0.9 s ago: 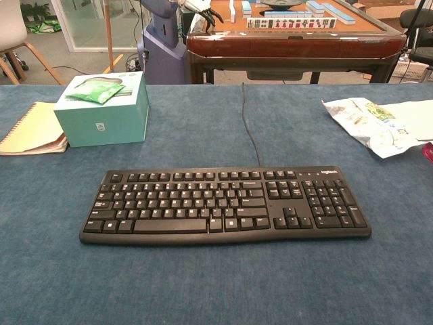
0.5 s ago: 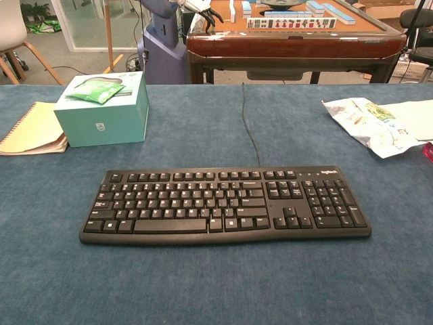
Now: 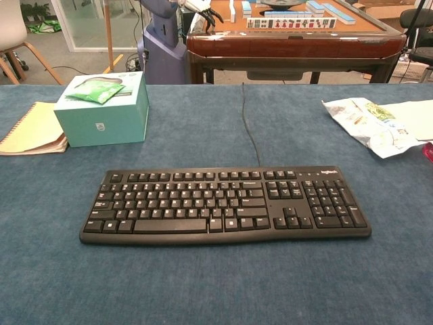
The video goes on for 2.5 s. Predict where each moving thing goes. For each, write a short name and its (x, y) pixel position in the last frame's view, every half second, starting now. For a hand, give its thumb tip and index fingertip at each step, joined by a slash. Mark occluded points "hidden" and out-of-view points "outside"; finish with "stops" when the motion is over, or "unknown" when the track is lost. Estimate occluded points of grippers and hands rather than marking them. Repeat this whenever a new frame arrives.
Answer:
left robot hand: outside (0, 146)/(41, 131) (46, 188)/(106, 193) (91, 214)/(147, 216) (100, 228)/(152, 229) (89, 206)/(143, 205)

